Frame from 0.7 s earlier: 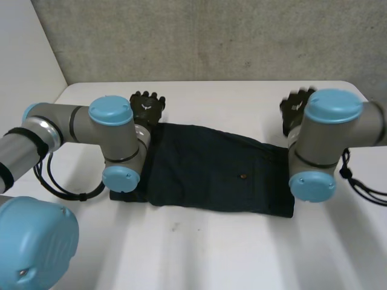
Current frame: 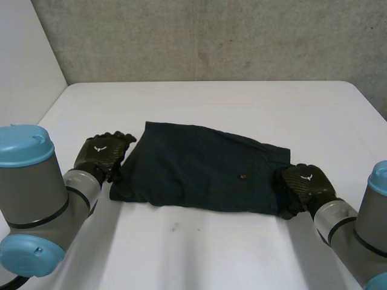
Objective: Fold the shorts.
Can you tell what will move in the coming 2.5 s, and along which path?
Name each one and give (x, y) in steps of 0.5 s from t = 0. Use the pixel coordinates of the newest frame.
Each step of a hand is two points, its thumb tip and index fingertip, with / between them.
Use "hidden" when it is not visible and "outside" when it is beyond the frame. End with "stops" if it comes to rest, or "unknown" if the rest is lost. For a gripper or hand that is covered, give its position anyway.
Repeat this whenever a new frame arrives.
dark shorts: (203, 170) (223, 176) (234, 183) (216, 191) stops
left robot hand: (119, 180)/(134, 140) (122, 187)/(133, 139) (129, 182)/(135, 128) (153, 152)/(158, 102) (177, 189)/(178, 137) (120, 106)/(124, 31)
right robot hand: (283, 216)/(276, 175) (271, 184)/(259, 151) (252, 160)/(233, 128) (221, 176)/(194, 121) (253, 186)/(243, 137) (306, 100)/(304, 28)

